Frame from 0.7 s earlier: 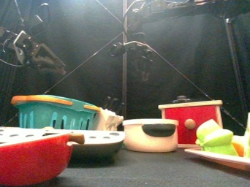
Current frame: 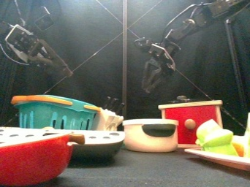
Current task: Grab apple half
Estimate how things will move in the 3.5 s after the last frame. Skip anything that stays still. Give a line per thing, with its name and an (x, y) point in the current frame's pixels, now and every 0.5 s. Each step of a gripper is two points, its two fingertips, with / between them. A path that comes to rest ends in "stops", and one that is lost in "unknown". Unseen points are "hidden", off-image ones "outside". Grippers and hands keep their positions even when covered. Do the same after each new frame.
red apple half: (28, 157) (28, 157) (28, 157) (28, 157) (28, 157) (29, 157) (32, 157) (34, 156)
left gripper: (70, 76)/(72, 73) (59, 83)/(62, 80) (48, 91)/(51, 88) (45, 93)/(48, 90) (43, 94)/(46, 91) (40, 93)/(44, 90) (34, 88)/(37, 85) (33, 87)/(37, 83)
right gripper: (148, 93)/(144, 89) (132, 84)/(132, 84) (116, 75)/(121, 79) (88, 100)/(103, 102) (57, 134)/(84, 133) (23, 174)/(63, 158) (14, 185)/(54, 161) (12, 186)/(46, 165)

